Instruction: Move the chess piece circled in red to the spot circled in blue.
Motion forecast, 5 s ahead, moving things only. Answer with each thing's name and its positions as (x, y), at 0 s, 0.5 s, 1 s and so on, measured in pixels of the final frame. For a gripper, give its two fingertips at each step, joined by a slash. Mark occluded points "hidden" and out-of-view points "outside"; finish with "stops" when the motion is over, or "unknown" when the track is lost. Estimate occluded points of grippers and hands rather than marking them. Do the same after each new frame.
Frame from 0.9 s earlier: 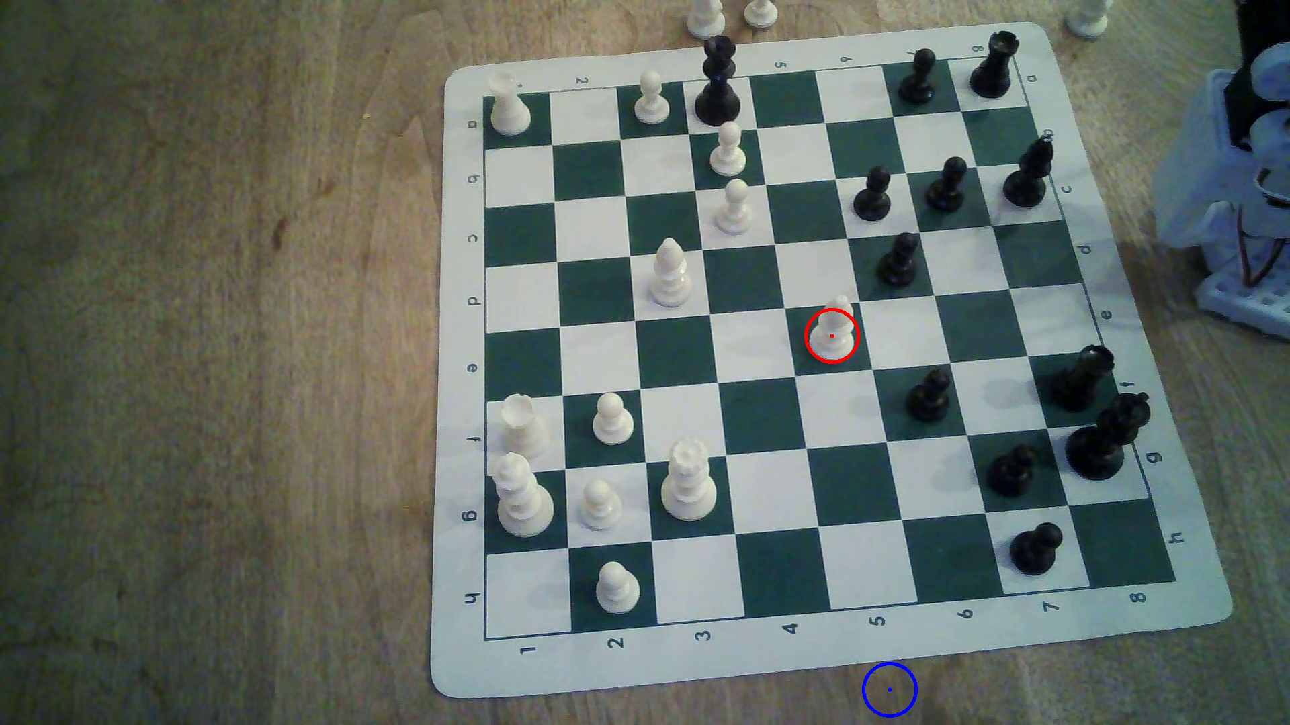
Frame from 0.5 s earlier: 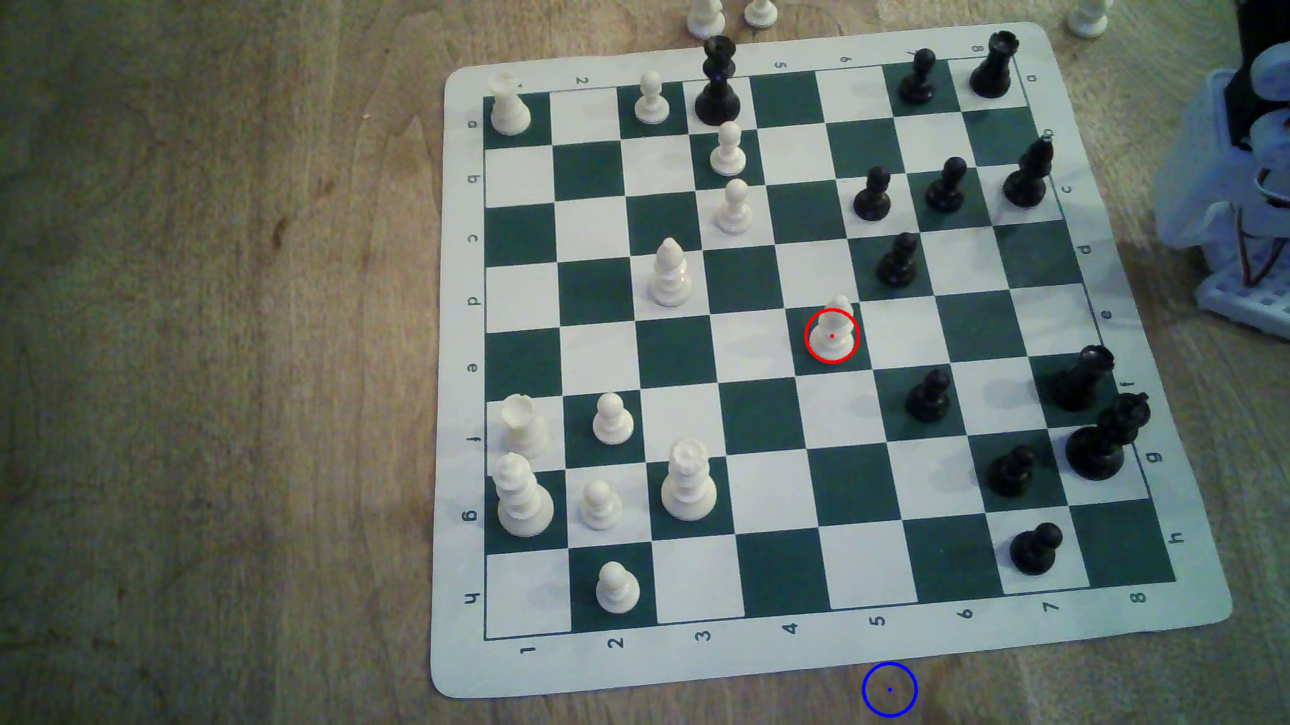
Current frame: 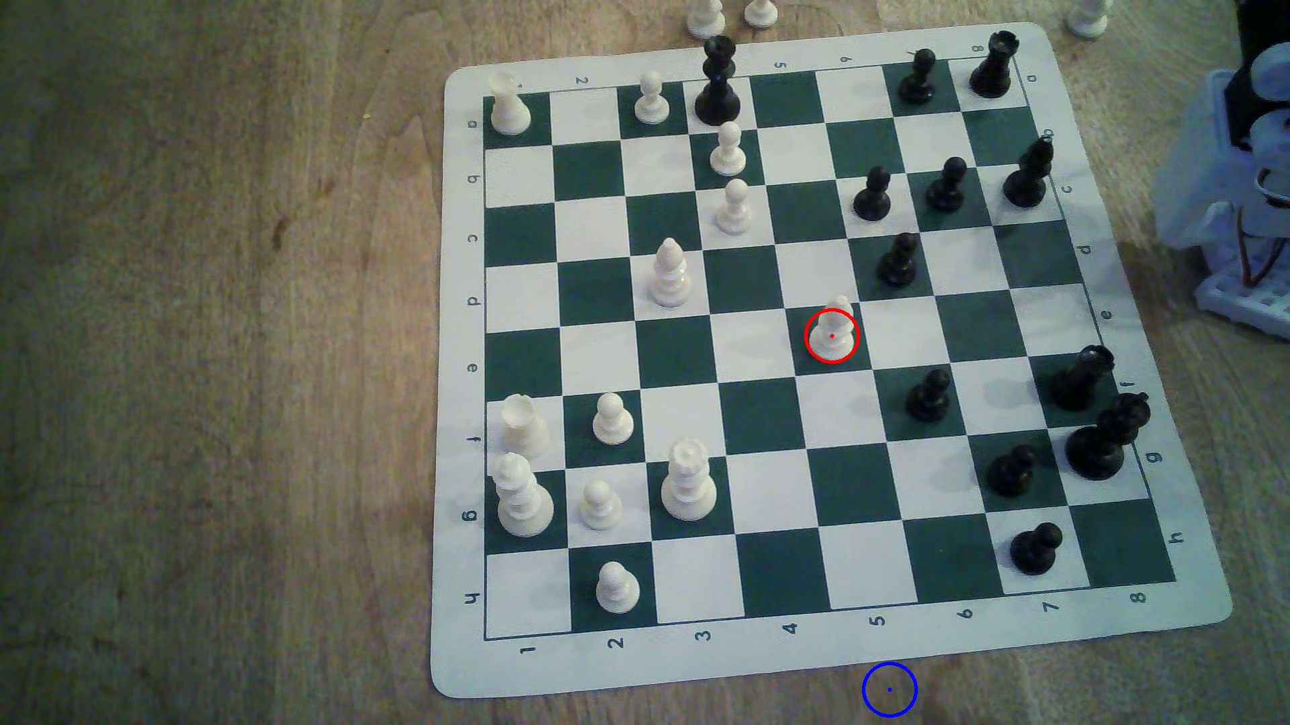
white chess piece: (832, 328) (832, 328) (832, 328) (832, 328) (832, 328) (832, 328) (832, 328) (832, 328) (832, 328) (873, 392) (923, 472)
gripper: outside outside outside (898, 44)/(915, 125) (881, 258)/(910, 330) (879, 255)/(898, 308) (881, 285)/(895, 325) (847, 303)/(858, 342) (814, 327)/(822, 359) (818, 326)/(821, 339) (844, 336)/(849, 350)

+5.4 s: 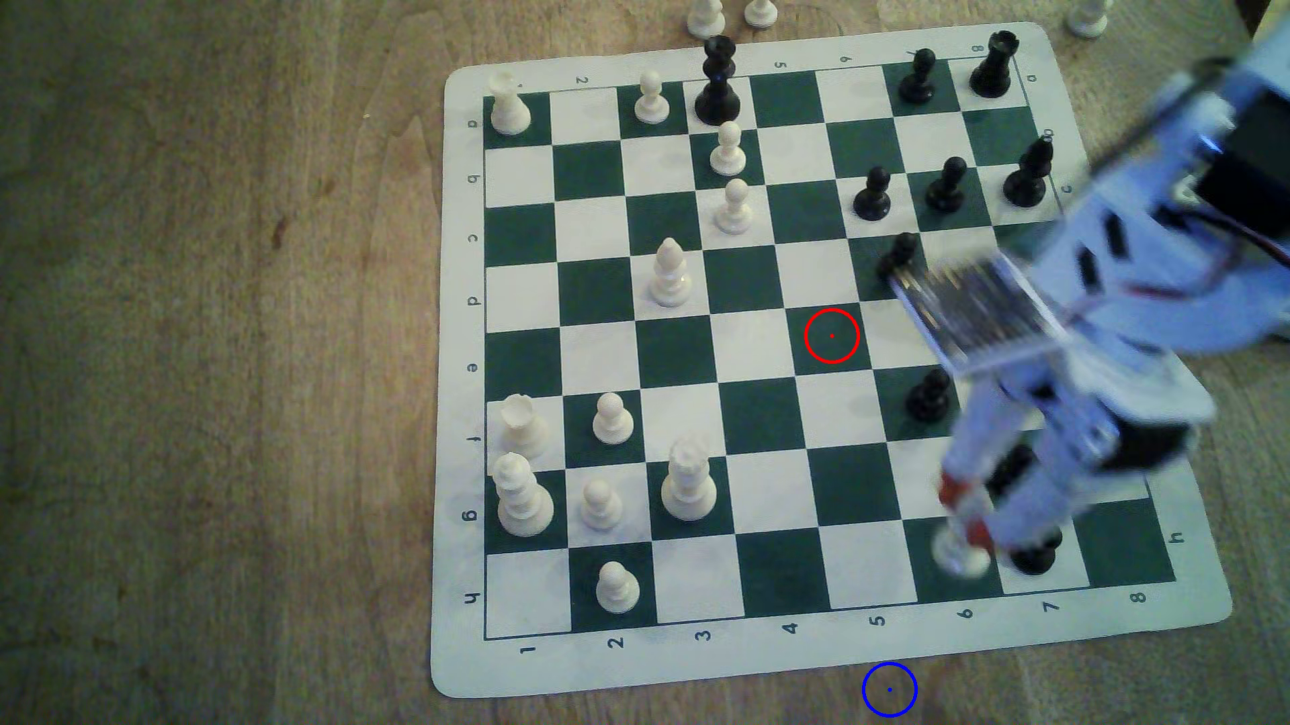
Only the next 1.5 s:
white chess piece: (964, 536) (921, 617) (887, 684) (889, 689)
gripper: (956, 525)/(968, 540) (911, 642)/(924, 656) (891, 678)/(903, 693) (906, 662)/outside

